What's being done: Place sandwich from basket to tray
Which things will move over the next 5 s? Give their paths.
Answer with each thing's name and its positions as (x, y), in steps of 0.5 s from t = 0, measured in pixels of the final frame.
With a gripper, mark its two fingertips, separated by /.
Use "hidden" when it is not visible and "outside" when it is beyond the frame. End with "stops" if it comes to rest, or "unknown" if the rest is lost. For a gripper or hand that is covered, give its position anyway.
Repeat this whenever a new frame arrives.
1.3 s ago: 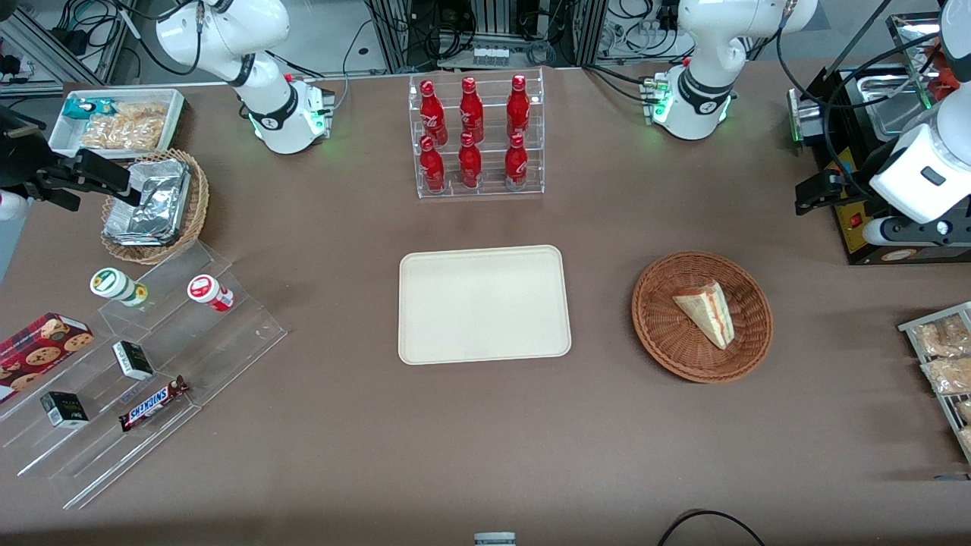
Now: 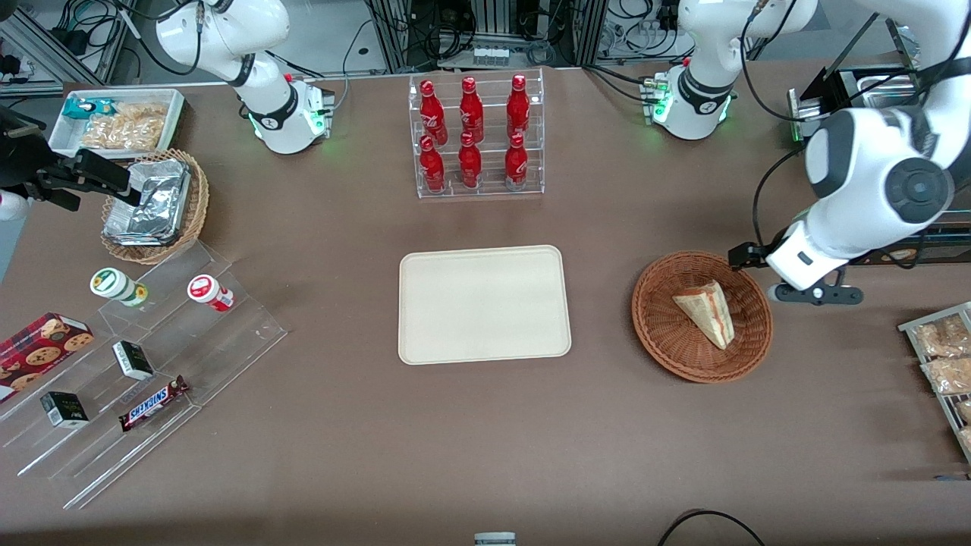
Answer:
triangular sandwich: (707, 312) (707, 314) (707, 316) (707, 317) (708, 317) (708, 317) (712, 310) (675, 307) (591, 310) (529, 309) (500, 307)
gripper: (737, 266)/(785, 268) (724, 274)/(768, 268) (717, 283)/(754, 263) (703, 297)/(732, 269) (697, 307)/(723, 280) (699, 303)/(713, 287) (709, 294)/(714, 289) (683, 287)/(689, 284) (584, 287)/(590, 286) (515, 280)/(521, 279) (485, 284)/(491, 283)

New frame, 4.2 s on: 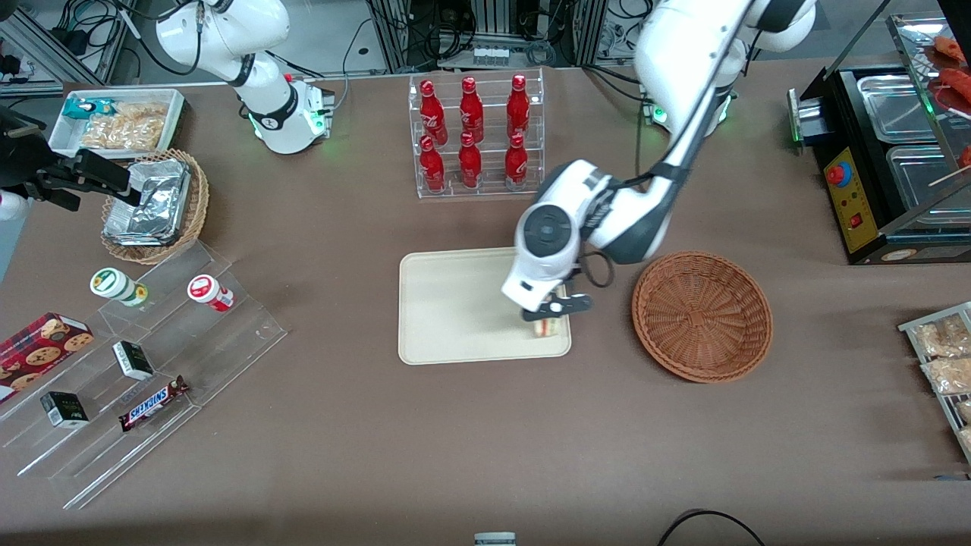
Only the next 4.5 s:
triangular sandwich: (545, 309) (515, 308) (485, 306) stops
gripper: (542, 283)/(548, 281) (496, 282)/(502, 281) (480, 286)/(489, 284) (455, 291)/(492, 279) (491, 275)/(535, 261) (571, 282)/(616, 266) (649, 277)/(699, 262) (710, 225)/(765, 219) (762, 190)/(823, 188) unknown

